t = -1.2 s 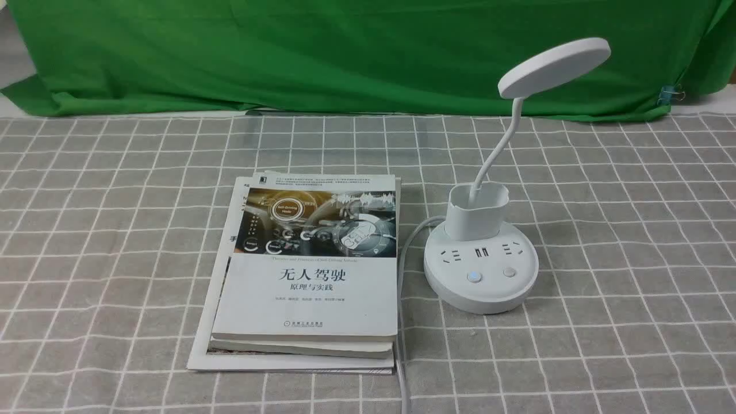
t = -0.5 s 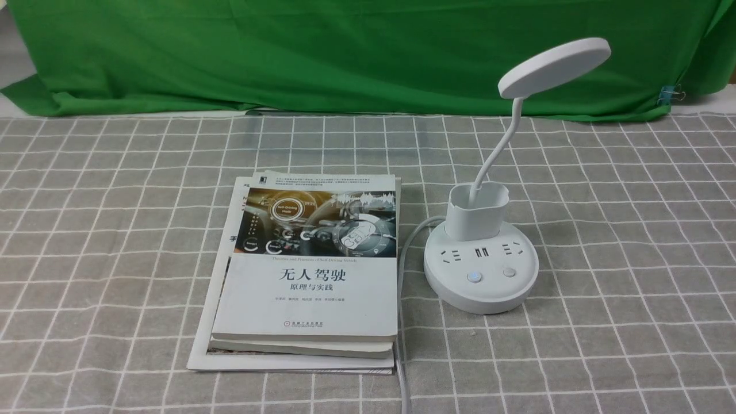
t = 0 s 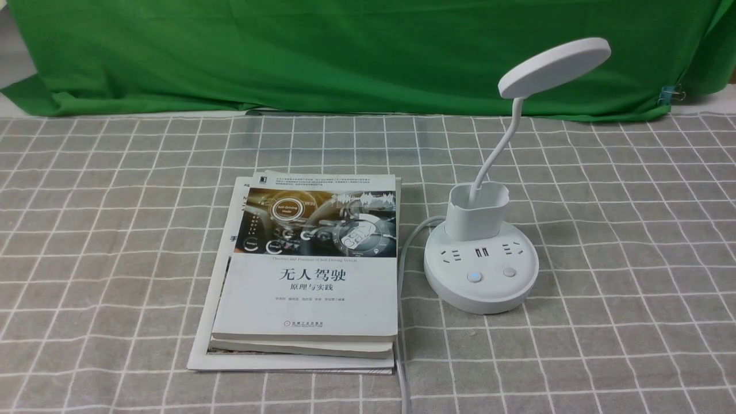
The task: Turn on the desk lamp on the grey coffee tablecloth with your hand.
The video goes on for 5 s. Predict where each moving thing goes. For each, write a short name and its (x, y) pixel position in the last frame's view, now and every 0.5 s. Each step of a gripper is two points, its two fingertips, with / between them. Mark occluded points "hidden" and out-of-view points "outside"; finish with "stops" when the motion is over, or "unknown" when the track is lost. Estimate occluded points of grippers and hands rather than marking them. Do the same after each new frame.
robot's right gripper: outside outside (628, 273)/(631, 272) (585, 264)/(588, 263) (528, 267)/(531, 266) (508, 258)/(511, 257) (501, 265)/(503, 264) (517, 243)/(519, 242) (603, 285)/(606, 284) (648, 266)/(654, 264) outside

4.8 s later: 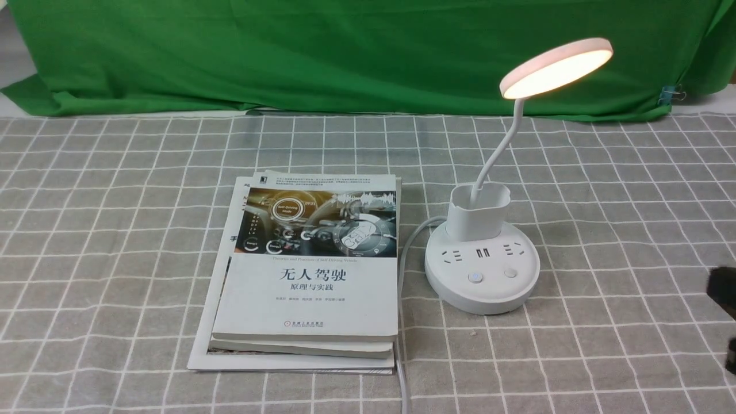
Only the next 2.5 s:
robot's right gripper: (722, 278)/(725, 277) outside outside outside outside outside

